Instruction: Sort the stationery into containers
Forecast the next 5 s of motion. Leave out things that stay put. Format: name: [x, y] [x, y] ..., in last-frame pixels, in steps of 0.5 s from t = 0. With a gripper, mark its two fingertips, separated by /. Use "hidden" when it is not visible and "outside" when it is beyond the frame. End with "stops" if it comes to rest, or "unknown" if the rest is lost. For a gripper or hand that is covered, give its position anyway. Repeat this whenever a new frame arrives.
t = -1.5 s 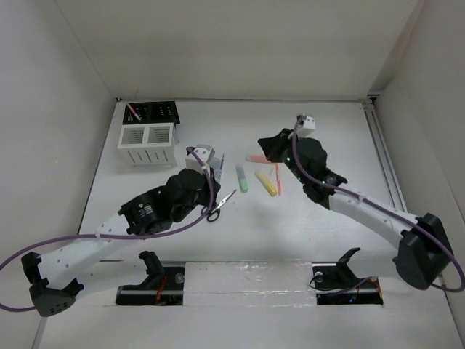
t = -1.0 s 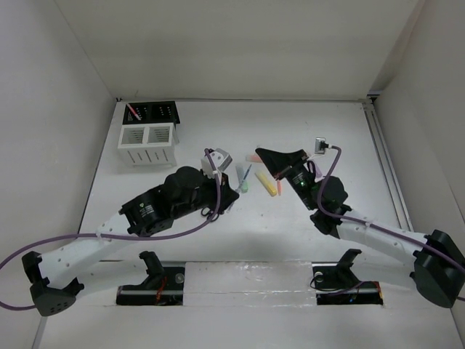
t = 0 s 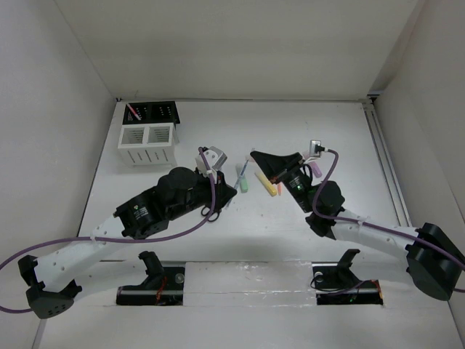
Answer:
clear pen cap: [252, 151] [252, 151] [251, 150] [249, 149] [249, 148] [249, 149] [248, 150] [242, 154] [241, 153] [241, 152] [237, 154]
robot's right gripper: [253, 152]/[253, 152] [250, 152]/[250, 152] [252, 150]/[252, 150] [249, 150]/[249, 150] [250, 148]/[250, 148] [249, 149]/[249, 149] [248, 150]/[248, 150] [242, 155]/[242, 155] [241, 154]/[241, 154] [240, 153]/[240, 153] [237, 156]/[237, 156]

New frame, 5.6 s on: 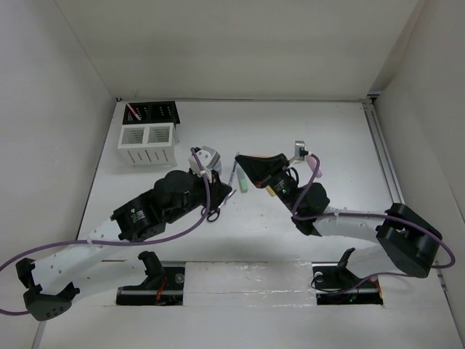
blue pen: [230, 181] [235, 164] [236, 161] hidden hidden hidden hidden hidden [135, 111] stops
clear pen cap: [237, 156] [240, 140] [237, 139] hidden hidden hidden hidden hidden [130, 104] stops
robot's left gripper: [229, 185]/[230, 186] [234, 172]/[235, 172] [235, 168]/[237, 169] [179, 109]/[180, 108] [129, 88]/[130, 87] [126, 92]/[127, 92] [134, 112]/[136, 111] [133, 112]/[143, 105] [127, 95]/[150, 81] [172, 71]/[202, 60] [212, 136]/[241, 131]
robot's right gripper: [236, 158]/[236, 157] [235, 167]/[237, 162] [263, 163]/[266, 151] [279, 166]/[291, 153] [269, 183]/[280, 168] [267, 187]/[279, 171] [264, 190]/[276, 175] [263, 190]/[275, 176] [261, 190]/[274, 176] [277, 161]/[301, 158] [288, 176]/[313, 176]

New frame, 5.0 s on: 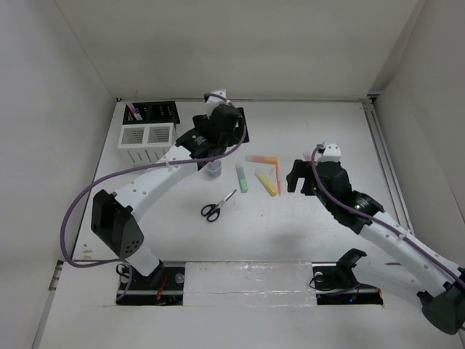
thin orange pen: [278, 179] [278, 179] [278, 179] [278, 179] [279, 179] [285, 177] [284, 177] [284, 177] [284, 177] [286, 172] hidden
robot's left gripper: [213, 136]/[241, 131] [264, 173]/[289, 174] [280, 171]/[301, 172] [275, 179]/[294, 178] [276, 180]/[291, 180] [279, 180]/[287, 179] [281, 177]/[287, 177] [281, 178]/[284, 178] [283, 178]/[284, 178] [287, 171]/[288, 171] [220, 155]/[222, 154]
robot's right gripper: [289, 176]/[313, 176] [329, 161]/[355, 169] [329, 165]/[355, 173] [329, 166]/[355, 173] [327, 168]/[353, 174] [330, 168]/[355, 174] [333, 168]/[358, 174] [332, 169]/[355, 174] [332, 168]/[355, 172] [327, 161]/[351, 167] [293, 152]/[316, 158]

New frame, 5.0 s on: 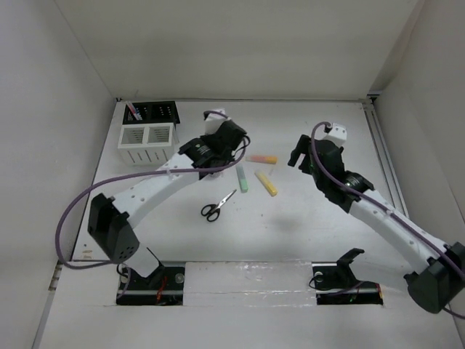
thin orange pen: hidden [198, 173] [198, 178] [200, 178] [203, 179] [203, 179] [223, 189] [228, 193] [233, 194] [237, 198] [239, 195]
clear pen cap: [271, 172] [271, 172] hidden hidden hidden hidden hidden [247, 157] [248, 160] [255, 154] [258, 150]
robot's left gripper: [220, 155]/[222, 155] [188, 173]/[190, 173] [199, 179]/[201, 179] [203, 179]/[205, 179] [203, 179]/[205, 179] [204, 179]/[206, 179] [222, 187]/[224, 188] [226, 190]/[227, 191] [233, 192]/[234, 193] [237, 196]/[238, 197] [239, 194]/[240, 195]
robot's right gripper: [293, 152]/[315, 158] [271, 161]/[285, 165] [266, 168]/[279, 172] [267, 167]/[279, 171] [272, 169]/[276, 171] [276, 170]/[276, 170] [264, 143]/[264, 143] [252, 151]/[252, 151] [250, 160]/[250, 160] [255, 154]/[255, 154] [259, 150]/[259, 150]

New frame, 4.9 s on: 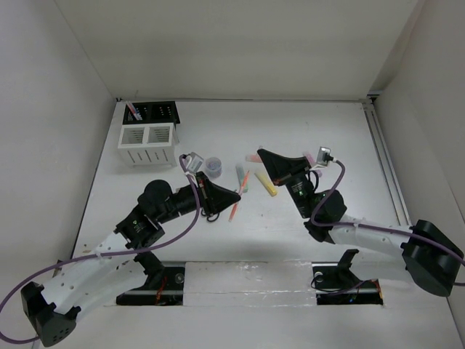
thin orange pen: [239, 196] [240, 195] [240, 193] [241, 191] [241, 189] [240, 186] [240, 184] [239, 181] [238, 177] stops
clear pen cap: [259, 150] [254, 152] [253, 153] [252, 154] [251, 155] [249, 156] [248, 155] [249, 152] [248, 150] [244, 149] [242, 151]
robot's left gripper: [239, 194]/[240, 195] [240, 193]/[241, 194] [241, 192]/[241, 193] [240, 189]/[241, 190] [239, 187]/[240, 187] [241, 185]/[241, 186] [239, 181]/[240, 182] [238, 176]/[239, 177] stops
robot's right gripper: [260, 149]/[260, 149] [254, 153]/[254, 153] [253, 154]/[253, 154] [253, 154]/[253, 154] [253, 154]/[253, 154] [250, 156]/[250, 156] [247, 156]/[247, 156] [250, 152]/[250, 152] [247, 151]/[247, 151] [244, 151]/[244, 150] [242, 153]/[242, 153]

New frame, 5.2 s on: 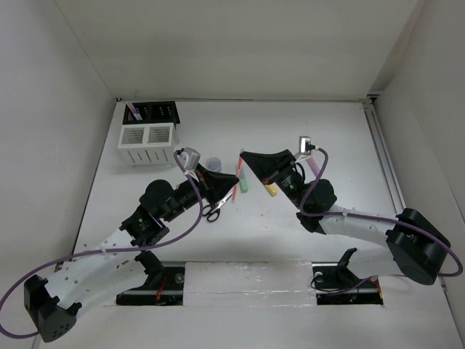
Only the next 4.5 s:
thin orange pen: [237, 177] [234, 171] [230, 165] hidden hidden hidden hidden hidden hidden hidden
clear pen cap: [241, 153] [231, 149] [221, 145] hidden hidden hidden hidden hidden hidden hidden
robot's left gripper: [235, 175]/[236, 175] [237, 177]/[238, 178] [229, 164]/[231, 165] [223, 159]/[224, 159] [200, 122]/[201, 122] [137, 87]/[139, 87] [122, 95]/[124, 94] [132, 106]/[133, 105] [139, 110]/[140, 110] [136, 115]/[141, 112]
robot's right gripper: [241, 155]/[241, 155] [238, 158]/[239, 158] [232, 172]/[231, 169] [234, 175]/[234, 170] [273, 167]/[275, 160] [275, 181]/[284, 168] [275, 192]/[283, 179] [271, 193]/[281, 181] stops

